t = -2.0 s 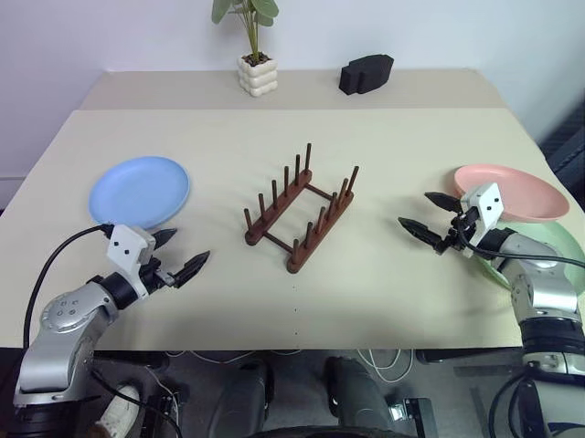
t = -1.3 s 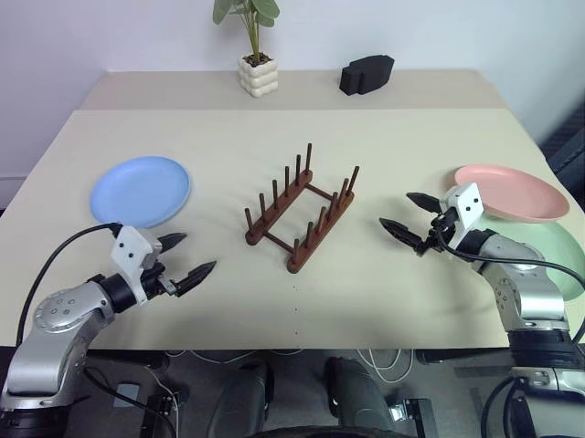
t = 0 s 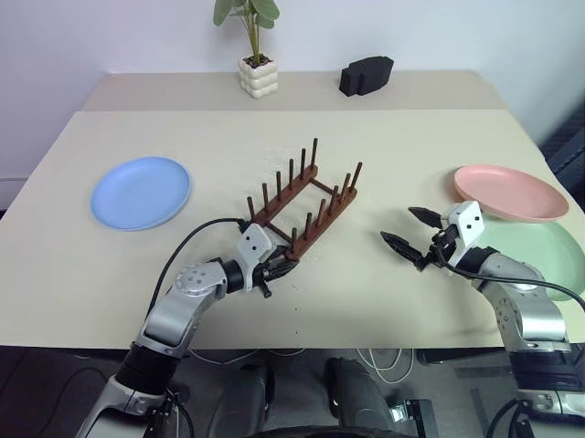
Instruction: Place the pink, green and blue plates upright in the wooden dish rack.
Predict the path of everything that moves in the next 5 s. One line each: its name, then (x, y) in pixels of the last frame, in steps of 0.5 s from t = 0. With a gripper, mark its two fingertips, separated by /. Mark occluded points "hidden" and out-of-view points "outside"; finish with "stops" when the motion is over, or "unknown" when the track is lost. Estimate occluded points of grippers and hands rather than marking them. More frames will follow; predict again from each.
wooden dish rack: (304, 204) (323, 220) (337, 231) (346, 229) (343, 229) (346, 229) (346, 222) (343, 220) (347, 212) (348, 205) (349, 203)
left gripper: (291, 248)/(300, 261) (281, 255)/(289, 268) (282, 259)/(288, 274) (288, 254)/(292, 275) (277, 256)/(282, 289) (282, 286)/(282, 289) (291, 255)/(292, 258) (280, 283)/(281, 286) (298, 255)/(299, 258) (290, 235)/(291, 238) (288, 234)/(289, 237)
right gripper: (380, 232)/(408, 208) (381, 233)/(408, 208) (402, 258)/(427, 232) (403, 256)/(428, 230) (401, 263)/(422, 240) (385, 277)/(387, 275) (373, 256)/(375, 255) (372, 252)/(374, 250) (372, 251)/(374, 249) (371, 241)/(373, 239) (371, 239)/(373, 237)

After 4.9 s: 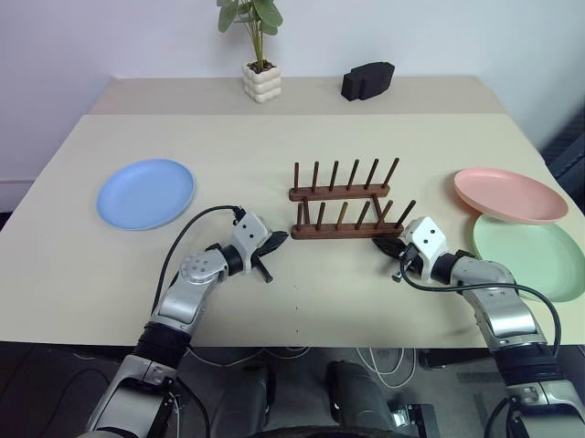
pink plate: (511, 195) (517, 199) (506, 193) (497, 189) (502, 189) (510, 182) (505, 165) (464, 105) (423, 91) (412, 116) (412, 138)
green plate: (531, 256) (537, 261) (525, 256) (516, 252) (523, 252) (531, 255) stops
blue plate: (146, 193) (152, 193) (140, 198) (131, 202) (132, 200) (134, 196) stops
left gripper: (287, 233)/(288, 235) (293, 241)/(294, 244) (270, 253)/(271, 255) (235, 274)/(236, 276) (184, 273)/(185, 276) (252, 262)/(253, 265) (258, 257)/(259, 260) (256, 235)/(257, 238) (256, 222)/(257, 224) stops
right gripper: (371, 239)/(373, 237) (372, 240)/(374, 238) (393, 238)/(395, 236) (416, 237)/(426, 224) (445, 202)/(474, 172) (452, 209)/(481, 187) (459, 187)/(474, 176) (441, 123)/(455, 114) (425, 85)/(437, 81) (421, 95)/(430, 94) (422, 111)/(429, 110)

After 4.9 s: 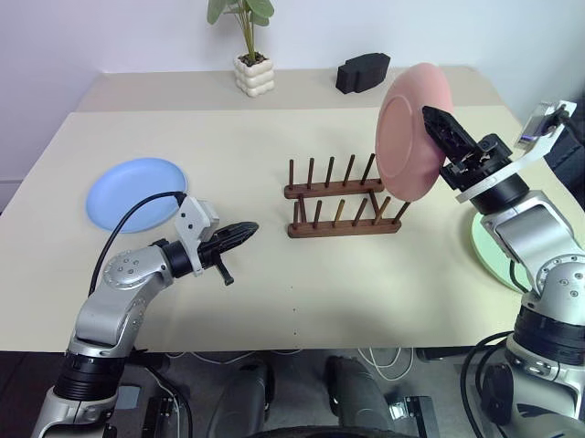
pink plate: (413, 132) (409, 162) (408, 165) (407, 168) stops
green plate: (530, 251) (530, 251) (531, 251) (532, 252) (532, 234) (536, 204) (541, 173) (440, 86) (353, 85) (348, 133) (351, 147)
left gripper: (258, 224)/(259, 227) (258, 224)/(259, 226) (253, 222)/(254, 225) (249, 221)/(250, 224) (255, 232)/(256, 235) (260, 237)/(260, 240) (264, 242)/(265, 245) (265, 238)/(266, 241) (265, 236)/(266, 239) (264, 236)/(265, 238) (262, 228)/(263, 231)
right gripper: (422, 108)/(430, 107) (421, 125)/(429, 124) (445, 134)/(468, 122) (468, 142)/(507, 120) (477, 207)/(510, 189) (483, 199)/(503, 187) (489, 191)/(497, 185) (412, 112)/(427, 105) (348, 91)/(365, 88) (344, 119)/(358, 120) (351, 124)/(361, 125)

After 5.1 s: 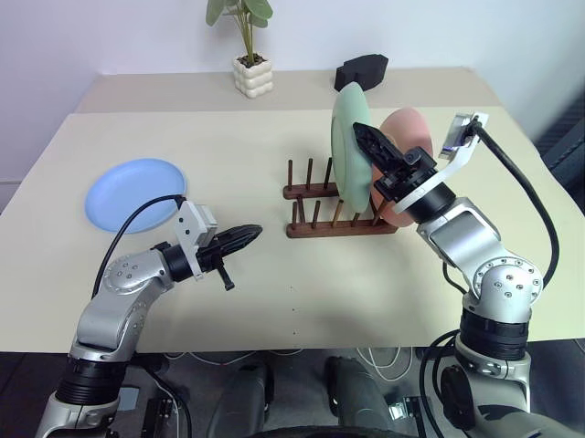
green plate: (352, 148) (354, 167) stops
blue plate: (135, 195) (135, 195) (135, 195) (134, 196) (138, 193) (132, 196) (165, 140) (265, 80) (286, 90) (281, 89) (291, 41)
left gripper: (261, 226)/(262, 229) (262, 225)/(263, 228) (262, 225)/(263, 228) (191, 168)/(216, 178) (80, 191)/(115, 186) (90, 219)/(95, 217) (108, 143)/(113, 144) (196, 61)/(202, 59) (218, 67)/(223, 65) (177, 48)/(207, 45) (64, 72)/(122, 69)
right gripper: (353, 123)/(362, 125) (354, 124)/(364, 126) (361, 109)/(369, 109) (331, 142)/(358, 101) (305, 182)/(328, 127) (300, 193)/(321, 139) (296, 188)/(321, 134) (271, 183)/(283, 127) (270, 173)/(267, 151) (267, 164)/(263, 153) (259, 79)/(279, 73)

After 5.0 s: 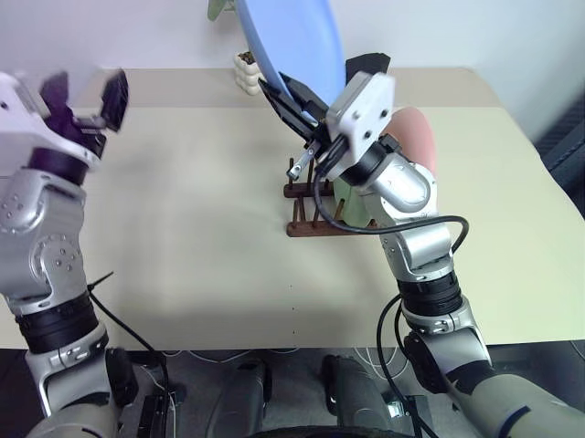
pink plate: (405, 167) (402, 167) (401, 167) (403, 169) (406, 172) (409, 172) (409, 172) (410, 172) (411, 172) (410, 172) (416, 173)
blue plate: (291, 41) (294, 104) (302, 130) (307, 135) (314, 126) (323, 111) (317, 113) (320, 132) (318, 158) stops
left gripper: (64, 72)/(122, 69) (181, 163)/(219, 184) (206, 183)/(239, 209) (210, 185)/(243, 211) (214, 187)/(246, 213) (215, 188)/(247, 214) (216, 187)/(248, 214) (217, 189)/(248, 216) (217, 189)/(248, 216) (217, 189)/(248, 216) (204, 182)/(238, 205)
right gripper: (259, 79)/(279, 73) (279, 107)/(300, 106) (294, 121)/(313, 123) (298, 126)/(317, 127) (303, 115)/(321, 116) (312, 93)/(328, 95) (308, 86)/(323, 90) (314, 99)/(328, 102) (318, 108)/(330, 110) (309, 93)/(323, 95) (408, 23)/(451, 9)

